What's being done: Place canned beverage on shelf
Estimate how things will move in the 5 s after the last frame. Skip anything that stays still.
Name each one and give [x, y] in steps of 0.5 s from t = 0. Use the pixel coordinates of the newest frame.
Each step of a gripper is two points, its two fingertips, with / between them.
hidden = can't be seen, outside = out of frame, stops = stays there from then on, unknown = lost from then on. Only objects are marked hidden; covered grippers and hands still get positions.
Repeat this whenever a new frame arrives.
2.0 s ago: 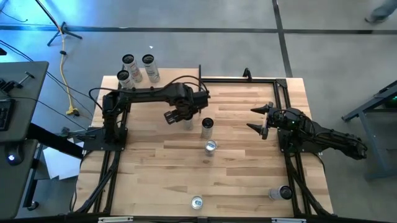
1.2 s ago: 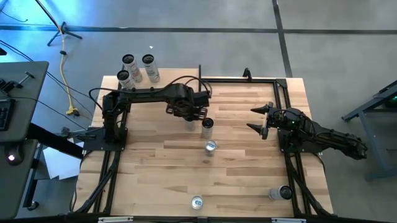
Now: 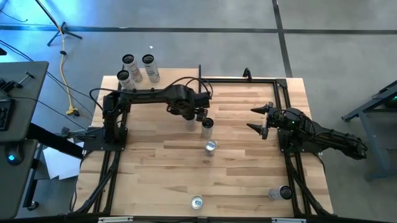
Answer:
robot's left gripper: [182, 113]/[198, 117] [182, 115]/[199, 116] [182, 119]/[199, 119] [184, 120]/[200, 120] [183, 118]/[199, 117] [183, 120]/[198, 120] [184, 119]/[196, 120] [187, 119]/[192, 120] [187, 122]/[190, 122] [184, 120]/[193, 121] [183, 113]/[195, 113]

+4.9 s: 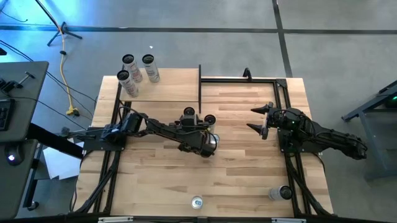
tall white can with black top: [189, 118] [189, 118] [190, 118] [187, 116] [180, 103] [175, 84] [173, 74] [170, 68] stops
robot's left gripper: [183, 115]/[195, 114] [184, 112]/[194, 111] [185, 112]/[194, 112] [183, 115]/[192, 116] [173, 95]/[183, 97] [168, 77]/[177, 77] [167, 67]/[177, 66] [165, 61]/[174, 60] [165, 60]/[173, 59] [162, 61]/[176, 60] [160, 62]/[178, 61]

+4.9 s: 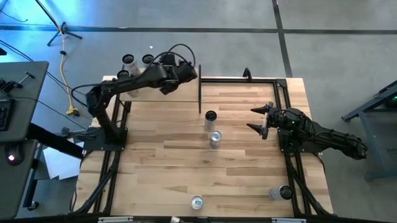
robot's left gripper: [160, 61]/[178, 59] [168, 81]/[185, 83] [189, 107]/[205, 113] [200, 114]/[214, 122] [199, 125]/[213, 136] [207, 135]/[219, 148] [213, 135]/[226, 147] [213, 131]/[226, 141] [215, 127]/[228, 137] [216, 128]/[226, 135] [218, 130]/[224, 135]

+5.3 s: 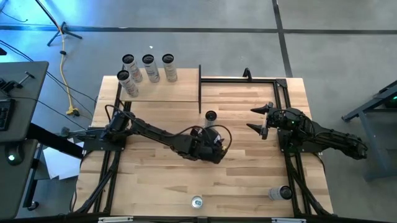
blue can with silver top: [216, 141] [208, 142] [201, 117] [194, 92] [189, 72] [190, 71] [189, 70] [188, 70] stops
robot's left gripper: [215, 131]/[221, 136] [208, 130]/[215, 135] [191, 110]/[199, 114] [188, 84]/[196, 87] [186, 65]/[194, 66] [186, 60]/[194, 61] [185, 58]/[193, 59] [184, 59]/[192, 61] stops

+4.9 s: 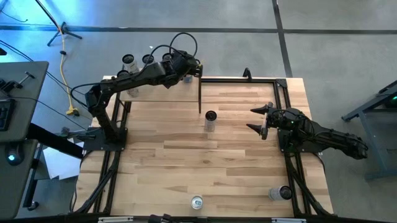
robot's left gripper: [183, 61]/[192, 63] [182, 61]/[193, 63] [180, 67]/[192, 69] [181, 92]/[193, 95] [183, 125]/[195, 130] [185, 142]/[196, 149] [189, 156]/[199, 164] [192, 157]/[200, 168] [193, 156]/[198, 171] [157, 149]/[165, 164] [153, 135]/[160, 146]
robot's right gripper: [247, 124]/[250, 111] [247, 124]/[250, 111] [247, 124]/[250, 111] [247, 124]/[250, 111] [247, 124]/[250, 111] [247, 124]/[250, 111] [247, 124]/[250, 111] [247, 124]/[250, 111] [247, 124]/[250, 111] [247, 119]/[252, 106] [248, 114]/[252, 110]

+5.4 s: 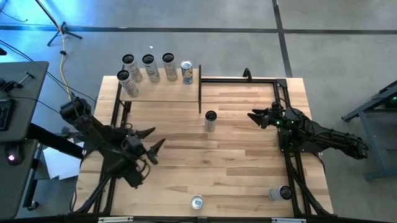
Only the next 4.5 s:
robot's left gripper: [156, 129]/[164, 139] [182, 137]/[190, 147] [185, 136]/[187, 150] [167, 120]/[169, 133] [158, 113]/[161, 126] stops
robot's right gripper: [248, 114]/[252, 110] [248, 114]/[252, 110] [248, 114]/[252, 110] [248, 114]/[252, 110] [248, 114]/[252, 110] [248, 114]/[252, 110] [248, 114]/[252, 110] [248, 114]/[252, 110] [249, 111]/[253, 107] [258, 121]/[252, 115]

